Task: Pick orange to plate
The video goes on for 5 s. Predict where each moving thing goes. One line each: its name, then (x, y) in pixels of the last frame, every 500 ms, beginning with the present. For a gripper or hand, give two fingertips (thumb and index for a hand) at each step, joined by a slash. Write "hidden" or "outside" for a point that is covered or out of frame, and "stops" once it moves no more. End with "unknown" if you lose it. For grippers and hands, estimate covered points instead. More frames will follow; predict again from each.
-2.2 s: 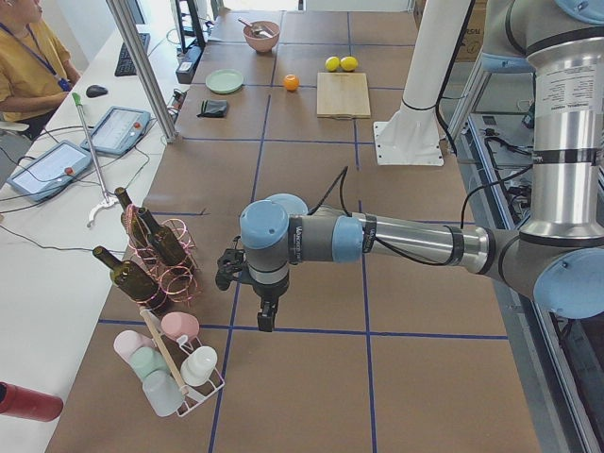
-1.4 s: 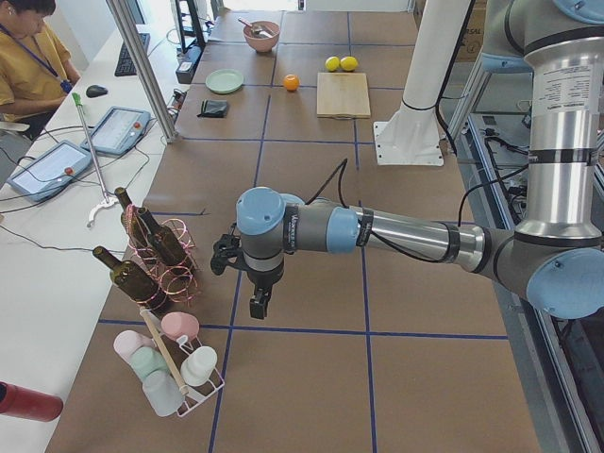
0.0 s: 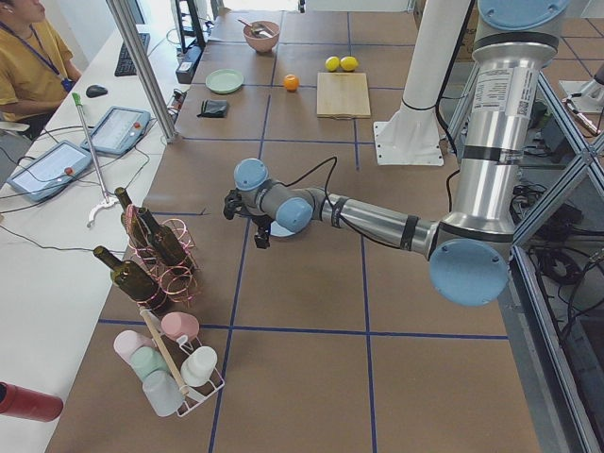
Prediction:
light blue plate: (283, 214) (283, 214) (283, 214) (284, 212) (284, 210) (284, 183) (285, 142) (290, 138) stops
robot's left gripper: (267, 246)/(274, 221) (272, 245)/(278, 223) (275, 247)/(280, 227) (276, 243)/(281, 228) (280, 235)/(281, 233) (277, 200)/(278, 199) (290, 154)/(290, 154) (294, 148)/(294, 147) (294, 150)/(294, 149) (293, 153)/(293, 143) (292, 153)/(291, 137)
robot's right gripper: (305, 12)/(303, 6) (305, 17)/(302, 11) (306, 18)/(302, 13) (307, 20)/(303, 14) (307, 20)/(303, 14) (306, 20)/(302, 14) (305, 19)/(302, 14) (305, 19)/(300, 13) (305, 19)/(300, 13) (302, 21)/(298, 15) (293, 44)/(290, 37)

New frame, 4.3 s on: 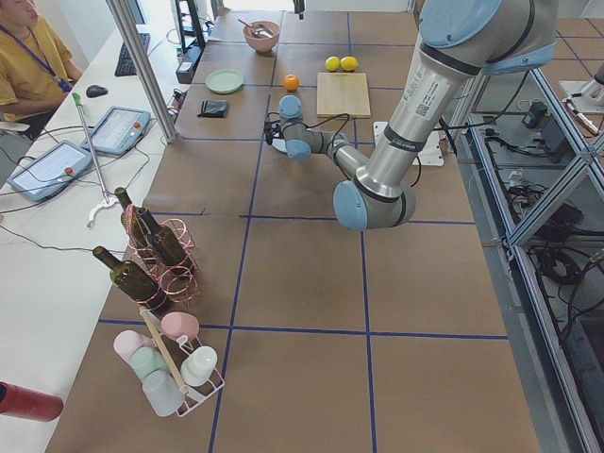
orange: (291, 82) (291, 82) (291, 82) (291, 82) (291, 82) (291, 82) (291, 82) (289, 83) (287, 88) (281, 112) (285, 120)
robot's left gripper: (294, 153)/(294, 147) (292, 153)/(291, 137) (292, 153)/(291, 137) (292, 153)/(291, 136) (293, 153)/(291, 136) (293, 153)/(291, 136) (294, 153)/(292, 137) (294, 153)/(293, 137) (295, 152)/(293, 134) (299, 153)/(298, 135) (299, 154)/(298, 136)
robot's right gripper: (304, 19)/(299, 13) (297, 31)/(293, 25) (290, 65)/(290, 57) (291, 79)/(291, 70) (292, 83)/(292, 73) (293, 85)/(293, 75) (293, 87)/(293, 78) (290, 89)/(290, 81) (285, 91)/(287, 84) (280, 116)/(283, 109) (285, 132)/(288, 124)

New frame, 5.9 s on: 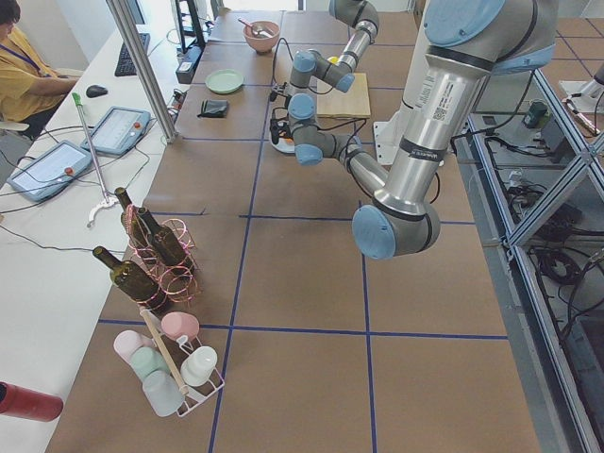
human hand on the left: outside outside outside outside outside (68, 75)/(73, 73) (49, 55)/(54, 49) (30, 35)/(35, 25) (36, 42)/(41, 37) (50, 59)/(56, 60) (60, 71)/(67, 78)
human hand on the right: outside outside outside (63, 79)/(70, 81) (60, 75)/(66, 76) (54, 67)/(60, 69) (57, 68)/(64, 70) (61, 70)/(69, 71) outside outside outside
robot's left gripper: (299, 155)/(298, 137) (300, 159)/(299, 140) (296, 183)/(300, 160) (280, 228)/(290, 204) (254, 279)/(273, 254) (247, 305)/(264, 274) (258, 312)/(271, 279) (267, 313)/(276, 280) (269, 316)/(277, 283) (262, 314)/(273, 280) (264, 320)/(274, 286)
robot's right gripper: (287, 138)/(290, 128) (284, 128)/(287, 119) (283, 81)/(287, 76) (283, 38)/(283, 33) (288, 14)/(285, 6) (297, 4)/outside (299, 2)/outside stops

